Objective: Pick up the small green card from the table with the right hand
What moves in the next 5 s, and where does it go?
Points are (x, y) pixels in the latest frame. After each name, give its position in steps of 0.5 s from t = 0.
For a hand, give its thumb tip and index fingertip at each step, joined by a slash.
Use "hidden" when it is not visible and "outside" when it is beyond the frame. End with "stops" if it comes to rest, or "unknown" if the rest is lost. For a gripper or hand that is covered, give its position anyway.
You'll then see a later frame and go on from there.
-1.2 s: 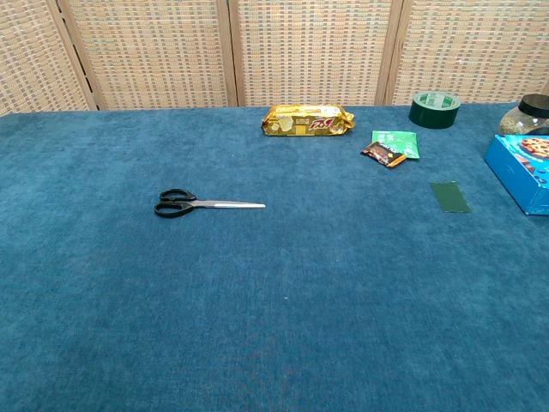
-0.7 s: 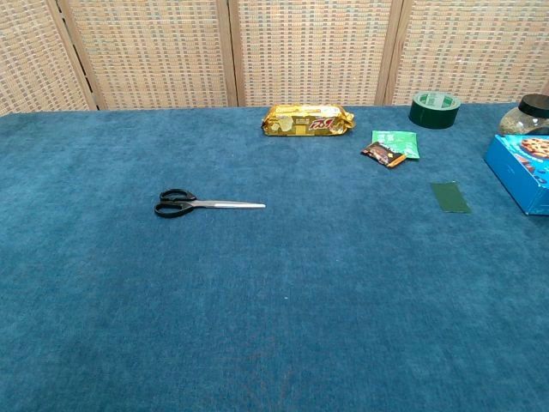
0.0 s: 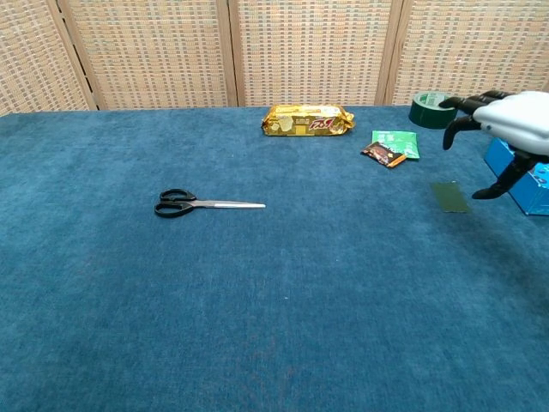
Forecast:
small green card: (450, 197) (450, 197) (450, 197) (450, 197) (451, 196) (452, 194) (450, 196) (449, 191) (453, 185) (467, 159) (508, 82)
right robot hand: (474, 197)/(446, 148) (450, 202)/(430, 167) (443, 213)/(421, 179) (440, 215)/(419, 184) (445, 203)/(426, 174) (454, 190)/(437, 160) (454, 197)/(440, 172) (451, 188)/(447, 185) (455, 177)/(452, 176) (471, 146)/(468, 143) (526, 63)/(522, 59)

